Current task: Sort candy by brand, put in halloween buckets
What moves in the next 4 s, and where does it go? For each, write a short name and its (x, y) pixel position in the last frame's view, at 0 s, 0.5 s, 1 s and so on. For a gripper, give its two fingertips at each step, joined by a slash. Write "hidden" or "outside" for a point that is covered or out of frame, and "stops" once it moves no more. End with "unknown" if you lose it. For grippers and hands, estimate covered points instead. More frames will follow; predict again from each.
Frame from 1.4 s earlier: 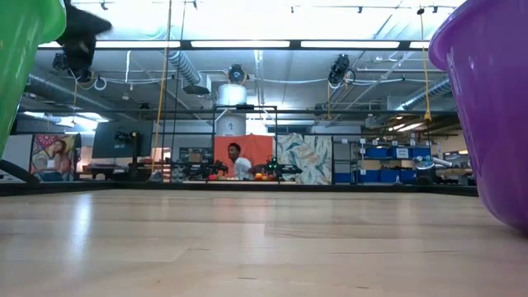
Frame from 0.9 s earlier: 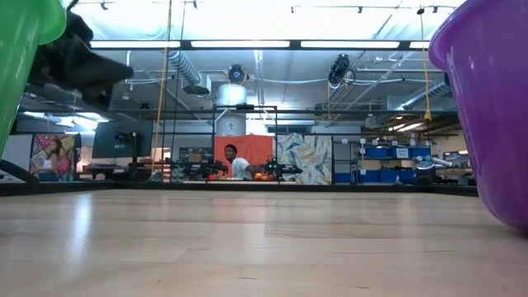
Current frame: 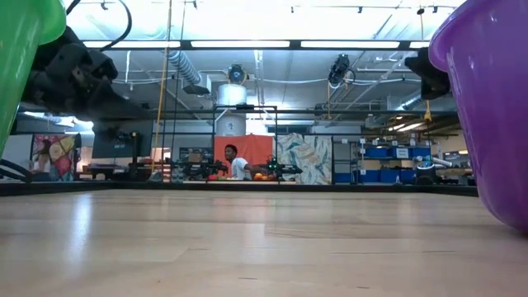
robot's left gripper: (147, 118)/(146, 116) (145, 96)/(144, 94) (133, 100)/(132, 98) (137, 83)/(137, 82) (143, 84)/(143, 83) (144, 90)/(143, 88) (145, 65)/(144, 63) stops
robot's right gripper: (414, 54)/(402, 62) (414, 33)/(403, 43) (416, 66)/(407, 74) (412, 77)/(405, 84) stops

